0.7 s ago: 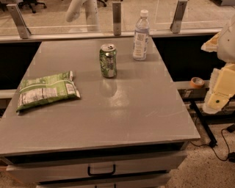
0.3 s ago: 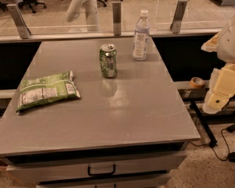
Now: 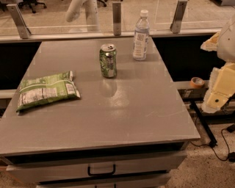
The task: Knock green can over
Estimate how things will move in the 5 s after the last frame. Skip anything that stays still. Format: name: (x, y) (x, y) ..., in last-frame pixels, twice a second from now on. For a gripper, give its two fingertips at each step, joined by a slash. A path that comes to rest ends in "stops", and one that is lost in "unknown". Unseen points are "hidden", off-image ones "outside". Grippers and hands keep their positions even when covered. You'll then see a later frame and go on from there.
green soda can: (108, 61) (108, 61) (108, 61) (108, 61) (108, 61) (108, 61) (108, 61) (108, 61) (106, 61) (102, 61) (103, 63)
robot gripper: (207, 109)/(202, 47) (178, 101)/(175, 45) (151, 93)/(153, 44) (125, 86)/(133, 44) (98, 78)/(114, 43) (106, 78)/(123, 46) (105, 77)/(121, 47) (99, 76)/(114, 49) (98, 71)/(108, 51) (97, 66)/(104, 51) (98, 70)/(103, 55)

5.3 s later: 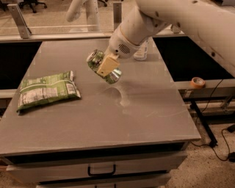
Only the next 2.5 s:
green soda can: (104, 67) (108, 74) (113, 82) (116, 87) stops
robot gripper: (99, 74)/(103, 60) (104, 82)/(108, 68) (108, 90)/(112, 76) (111, 95)/(117, 78) (112, 95)/(123, 71) (112, 94)/(129, 64)

